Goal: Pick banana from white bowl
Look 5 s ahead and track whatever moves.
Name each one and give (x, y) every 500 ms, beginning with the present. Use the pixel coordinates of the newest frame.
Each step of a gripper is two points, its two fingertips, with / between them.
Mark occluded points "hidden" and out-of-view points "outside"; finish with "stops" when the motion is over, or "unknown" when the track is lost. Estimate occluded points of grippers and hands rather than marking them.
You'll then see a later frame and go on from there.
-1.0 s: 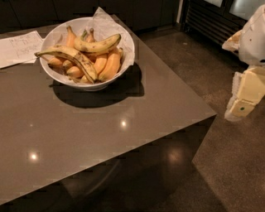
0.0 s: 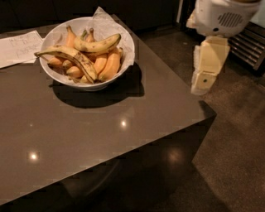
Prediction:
robot gripper: (198, 92)/(188, 26) (193, 86)/(184, 18) (175, 71)/(169, 5) (155, 56)/(150, 1) (142, 49)/(137, 0) (131, 45)/(125, 0) (115, 40)/(106, 2) (110, 42)/(101, 1) (106, 42)/(98, 6) (106, 43)/(98, 12) (105, 46)/(96, 16)

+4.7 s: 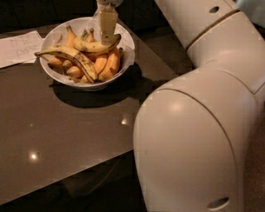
yellow banana with green stem: (97, 44) (97, 44) (97, 44) (97, 44) (97, 44) (97, 44) (97, 44) (97, 43) (96, 39) (93, 33) (89, 29)
robot gripper: (106, 44)/(98, 13) (105, 47)/(96, 17) (104, 51)/(95, 21) (102, 54)/(95, 26) (102, 58)/(95, 31) (102, 59)/(96, 35) (102, 57)/(99, 39) (102, 54)/(100, 41) (102, 51)/(99, 39) (100, 46)/(98, 34) (99, 43)/(97, 31)

